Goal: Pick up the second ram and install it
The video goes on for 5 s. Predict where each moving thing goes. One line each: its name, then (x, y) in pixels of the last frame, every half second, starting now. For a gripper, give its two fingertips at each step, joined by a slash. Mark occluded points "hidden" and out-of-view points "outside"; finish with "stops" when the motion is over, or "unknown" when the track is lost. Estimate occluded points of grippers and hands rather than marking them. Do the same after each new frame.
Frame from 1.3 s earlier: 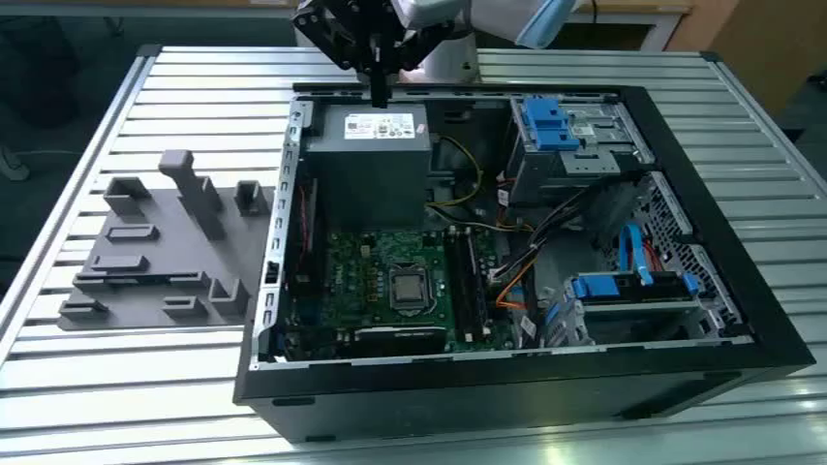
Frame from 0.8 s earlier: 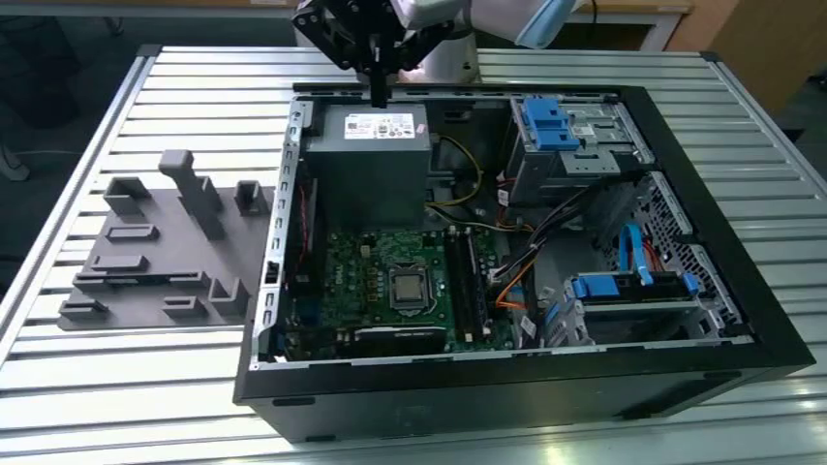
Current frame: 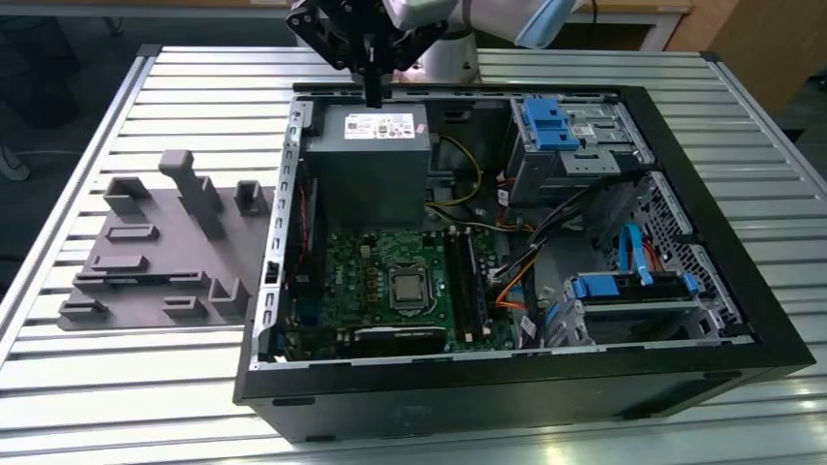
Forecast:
gripper: (373, 104)/(372, 104) (368, 105)/(367, 105) (365, 105)/(364, 105) (361, 105)/(361, 105) (358, 105)/(357, 105) (354, 105)/(353, 105) (351, 105)/(350, 105) (348, 106)/(347, 106) (345, 106)/(344, 106) stops

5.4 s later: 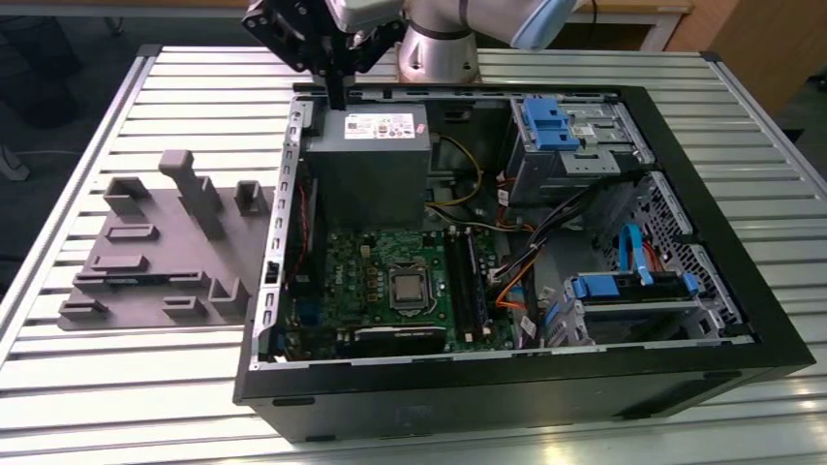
gripper: (338, 106)/(338, 106) (335, 107)/(335, 107) (333, 107)/(332, 107) (329, 107)/(329, 107) (326, 108)/(326, 108) (324, 108)/(323, 108) (321, 108)/(320, 108) (318, 108)/(317, 108) (316, 109)/(315, 109) stops

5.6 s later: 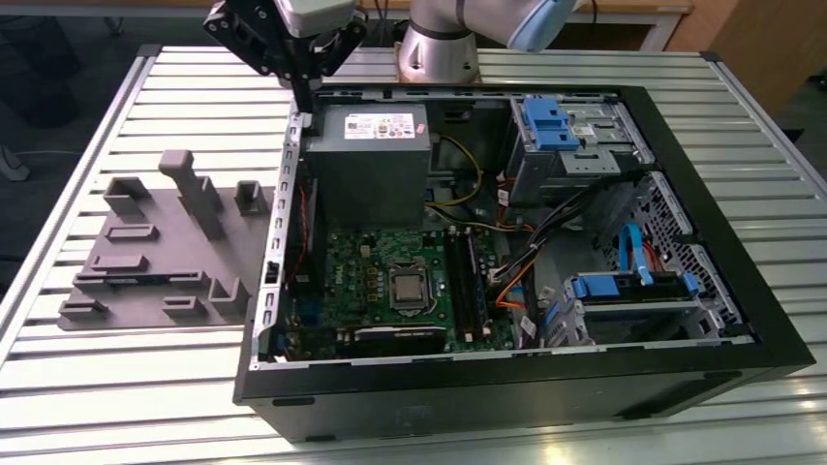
gripper: (307, 109)/(306, 109) (304, 110)/(303, 110) (300, 110)/(299, 110) (297, 110)/(296, 110) (292, 110)/(292, 110) (284, 111)/(284, 111) (276, 111)/(276, 111) (267, 112)/(266, 112) (257, 113)/(256, 113) (243, 115)/(243, 115) (229, 119)/(228, 119)

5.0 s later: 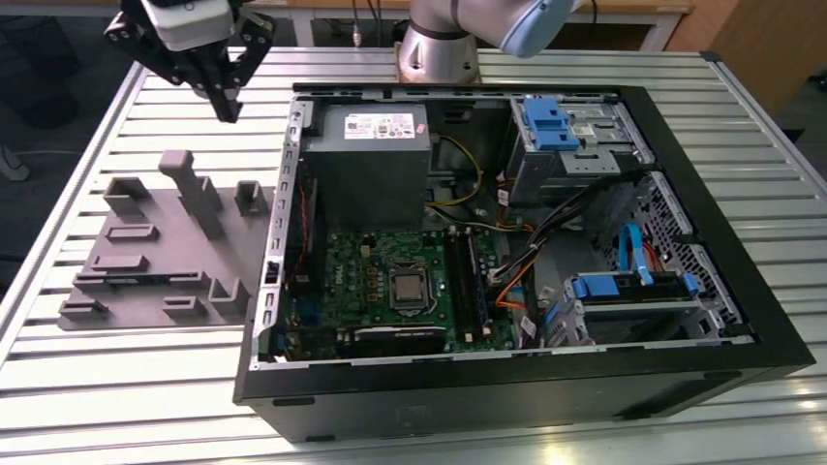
gripper: (229, 119)/(228, 119) (210, 120)/(209, 120) (198, 120)/(197, 120) (194, 121)/(194, 121) (194, 121)/(194, 121) (190, 121)/(190, 121) (185, 121)/(184, 121) (178, 121)/(177, 121) (168, 121)/(168, 121) (159, 123)/(159, 123) (151, 126)/(151, 126)

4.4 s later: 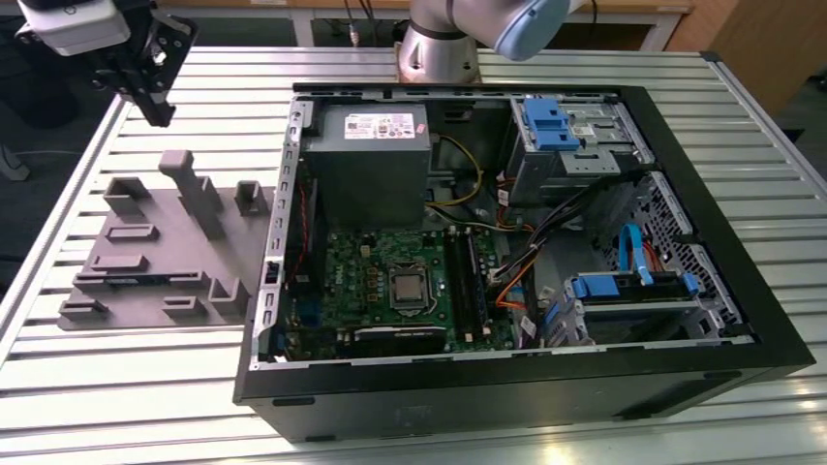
gripper: (161, 123)/(161, 123) (153, 125)/(152, 125) (147, 130)/(146, 130) (137, 132)/(136, 132) (127, 137)/(126, 137) (113, 139)/(113, 139) (100, 142)/(99, 142) (85, 147)/(85, 147) (76, 148)/(76, 148) stops

